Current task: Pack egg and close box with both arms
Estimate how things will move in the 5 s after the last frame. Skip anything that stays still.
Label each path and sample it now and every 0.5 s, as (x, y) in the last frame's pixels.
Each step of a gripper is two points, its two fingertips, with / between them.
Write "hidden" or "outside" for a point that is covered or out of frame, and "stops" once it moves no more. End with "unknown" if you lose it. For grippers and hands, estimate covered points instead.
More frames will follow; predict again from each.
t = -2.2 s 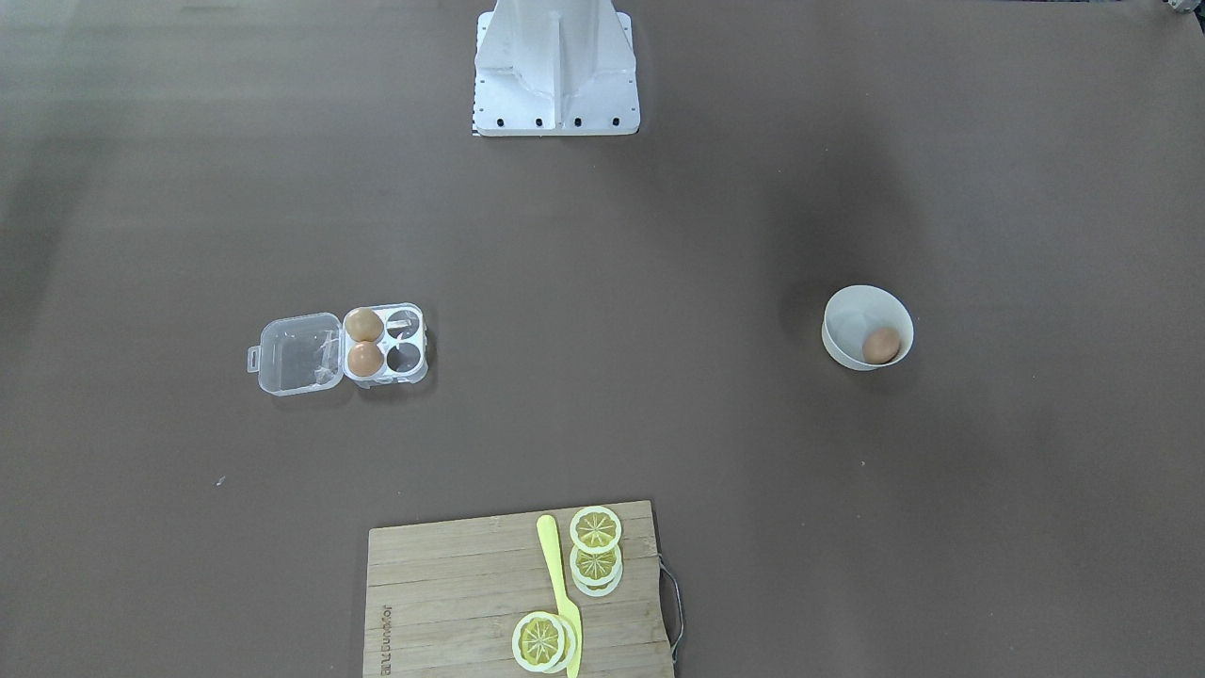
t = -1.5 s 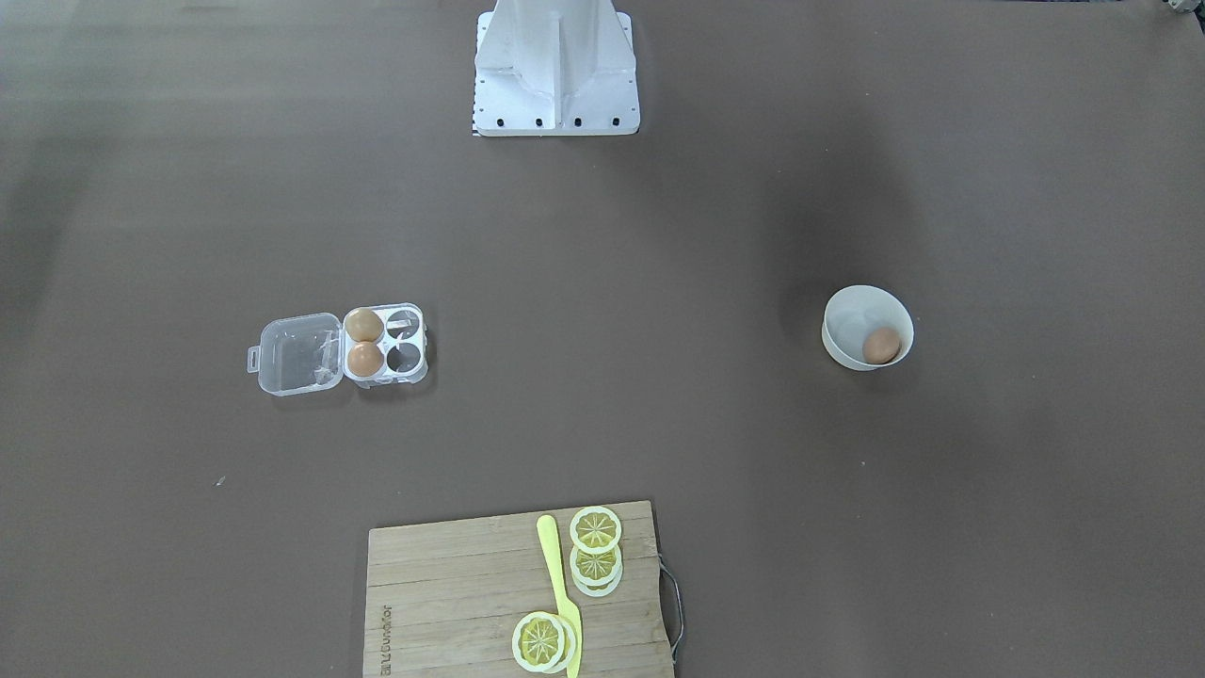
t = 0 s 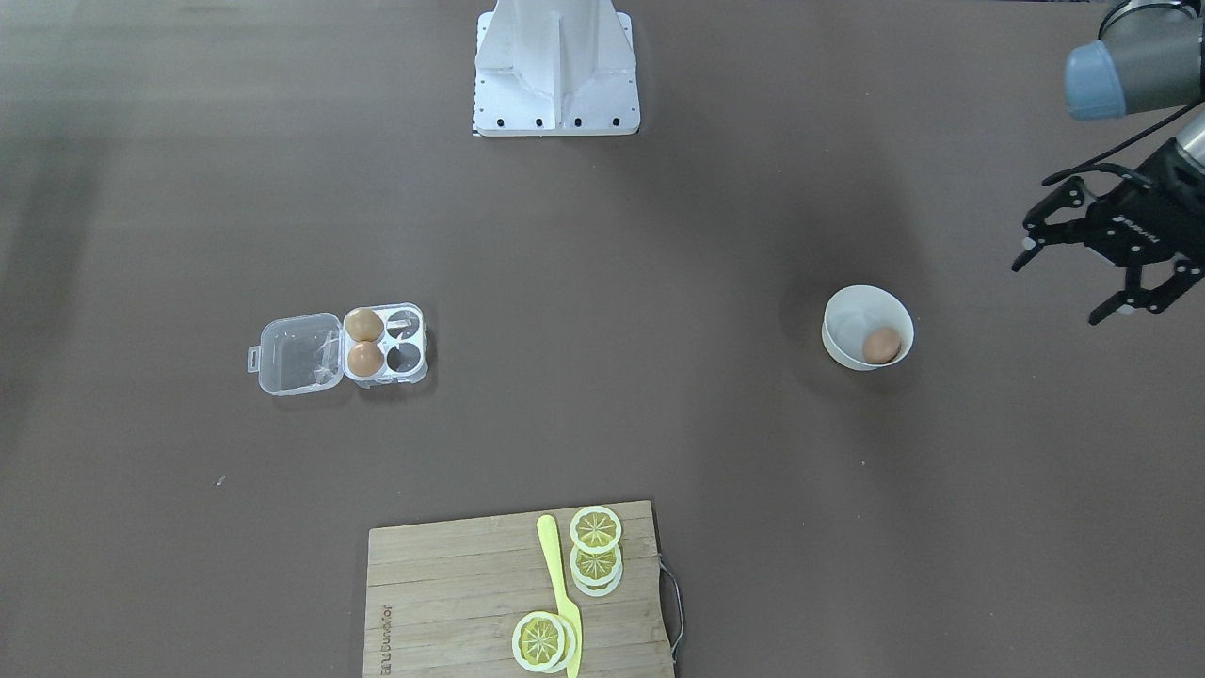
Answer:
robot's left gripper: (1088, 319)/(1016, 271) (949, 328)/(888, 284) (898, 338)/(848, 302) (893, 339)/(853, 311) (894, 342)/(853, 314) (888, 353)/(848, 324) (891, 352)/(852, 325) (893, 353)/(856, 326) stops
robot's right gripper: outside outside (4, 257)/outside stops

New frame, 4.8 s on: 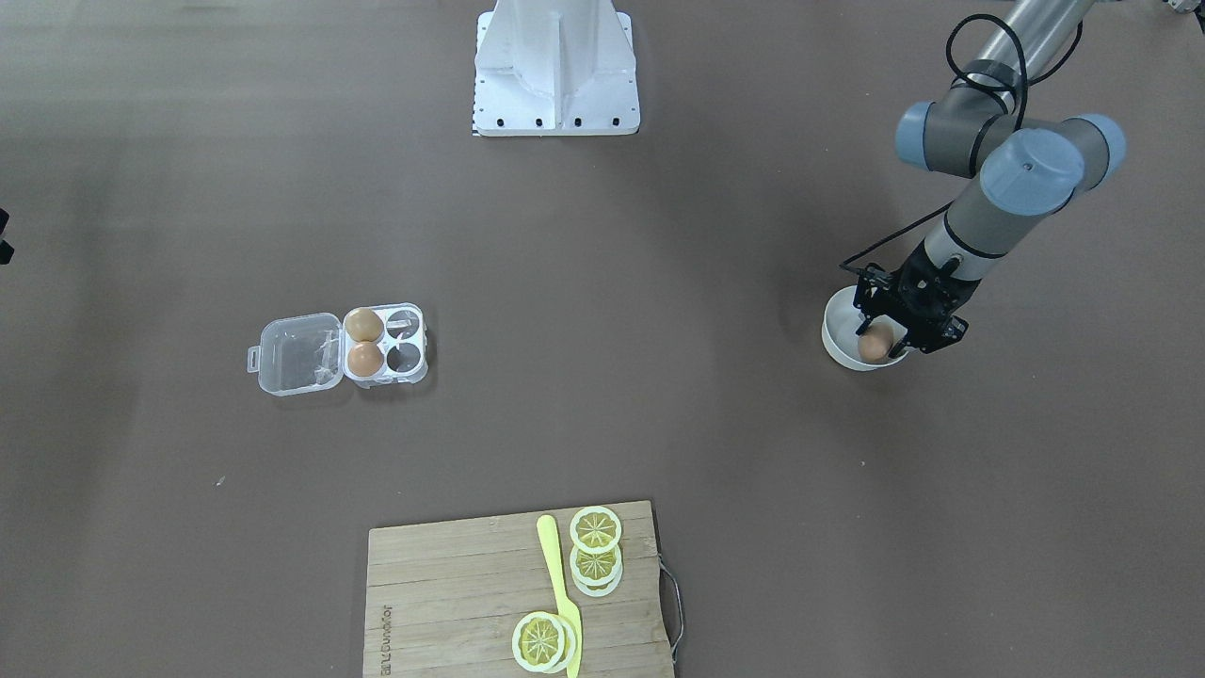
brown egg: (874, 345) (874, 345) (859, 332) (796, 316) (693, 299) (588, 277) (483, 255) (432, 275) (401, 311) (391, 316) (385, 313)
robot's left gripper: (890, 353)/(860, 332) (888, 353)/(861, 334) (874, 345)/(848, 324) (838, 326)/(813, 302) (712, 316)/(695, 287) (560, 275)/(546, 242) (477, 261)/(465, 228) (423, 288)/(409, 257) (405, 327)/(391, 299) (399, 342)/(384, 315) (398, 340)/(385, 313)
robot's right gripper: (6, 256)/outside (6, 256)/outside (7, 256)/outside (7, 256)/outside (8, 256)/outside (8, 257)/outside (9, 256)/outside (11, 265)/outside (13, 276)/outside stops

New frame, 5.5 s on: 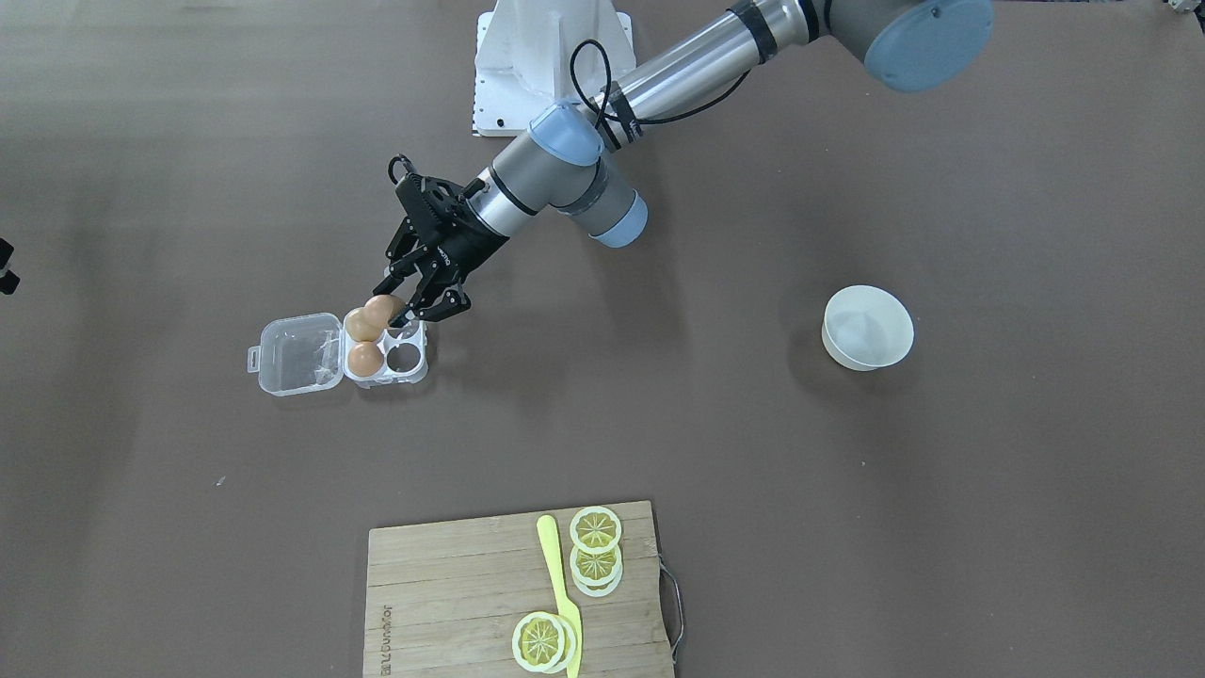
robot's left gripper: (391, 326)/(378, 299) (390, 323)/(377, 297) (390, 324)/(377, 297) (402, 332)/(376, 279) (405, 339)/(372, 286) (408, 321)/(399, 314) (448, 316)/(448, 316) (432, 328)/(431, 328) (435, 347)/(435, 347) stops
robot's right gripper: (10, 286)/outside (11, 286)/outside (11, 286)/outside (11, 287)/outside (11, 288)/outside (14, 292)/outside (29, 291)/outside (45, 290)/outside (56, 284)/outside (82, 293)/(27, 297) (132, 328)/(89, 335)

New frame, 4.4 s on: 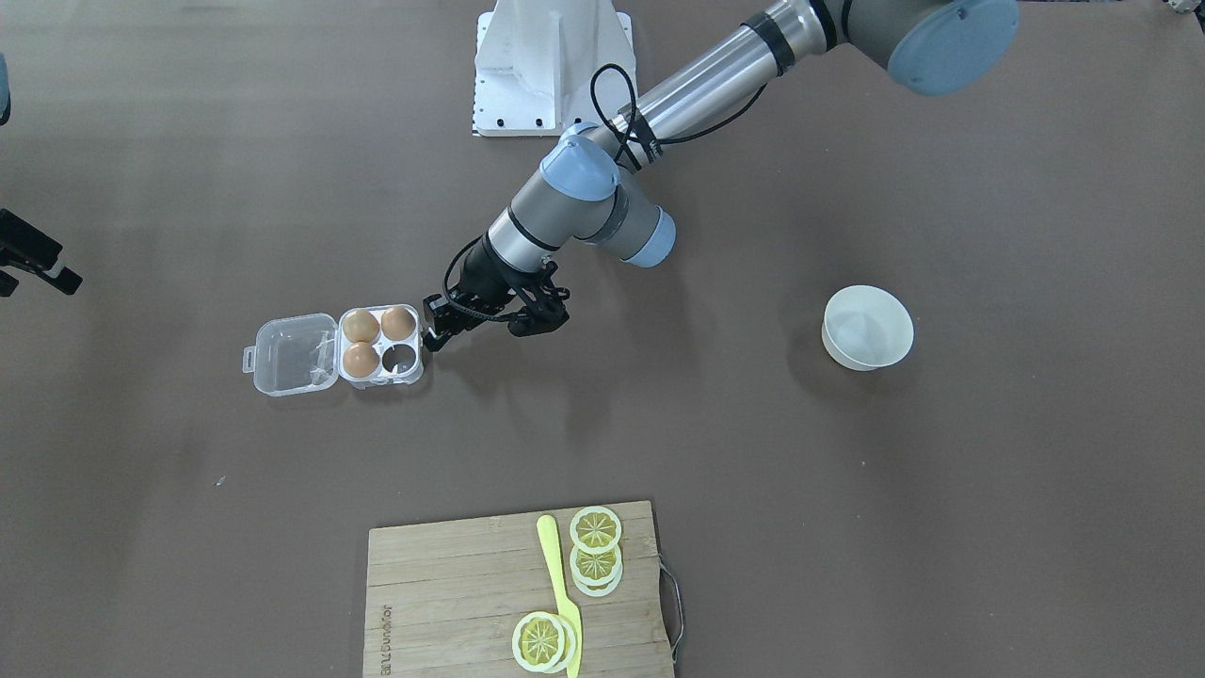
robot's right gripper: (72, 287)/(13, 289) (114, 319)/(69, 325) (160, 348)/(120, 356) (217, 358)/(191, 367) (249, 359)/(237, 363) (246, 359)/(237, 362) (245, 359)/(236, 362) (247, 360)/(240, 362) (246, 360)/(243, 361) stops

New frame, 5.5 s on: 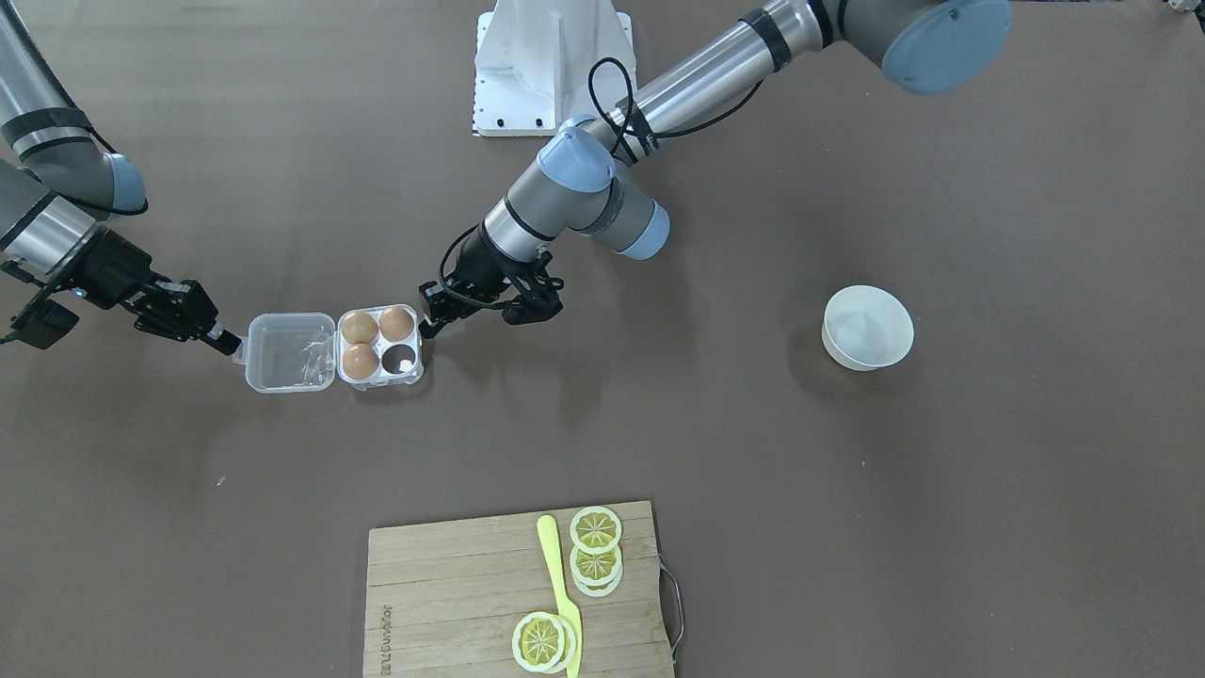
clear plastic egg box: (333, 348) (336, 347) (339, 346) (342, 344) (347, 343) (352, 342) (357, 341) (362, 342) (367, 344) stops
robot's right gripper: (235, 349)/(235, 350) (238, 349)/(237, 349) (251, 340)/(251, 340) (262, 332)/(261, 332) (271, 324)/(271, 324) (291, 325)/(290, 325) (315, 322)/(314, 323) (346, 316)/(345, 316) (381, 312)/(379, 312) (407, 303)/(379, 312) (422, 281)/(368, 295)

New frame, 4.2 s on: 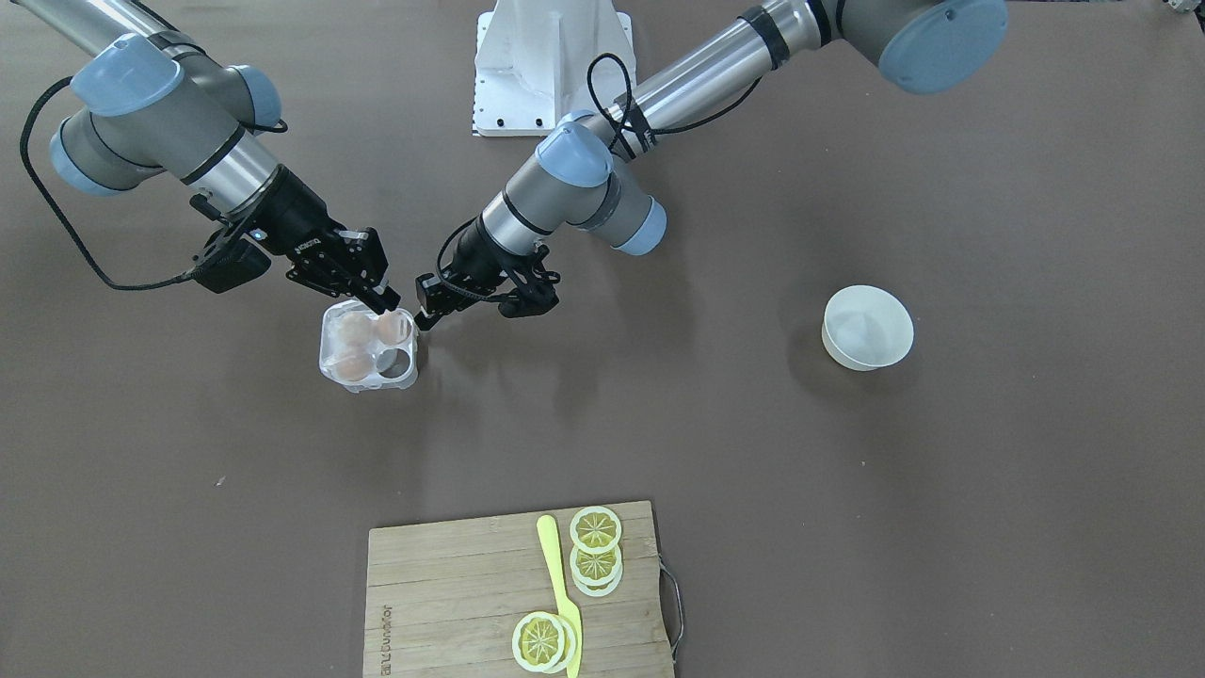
robot's left gripper: (420, 327)/(419, 327) (418, 325)/(418, 325) (422, 324)/(422, 324) (451, 313)/(450, 313) (529, 284)/(498, 281) (678, 210)/(608, 199) (895, 207)/(816, 195) (1144, 249)/(1057, 230) outside/(1179, 227) outside outside
robot's right gripper: (393, 308)/(386, 310) (415, 294)/(368, 308) (429, 276)/(370, 286) (381, 251)/(313, 246) (271, 254)/(196, 241) (128, 249)/(40, 239) outside outside outside stops

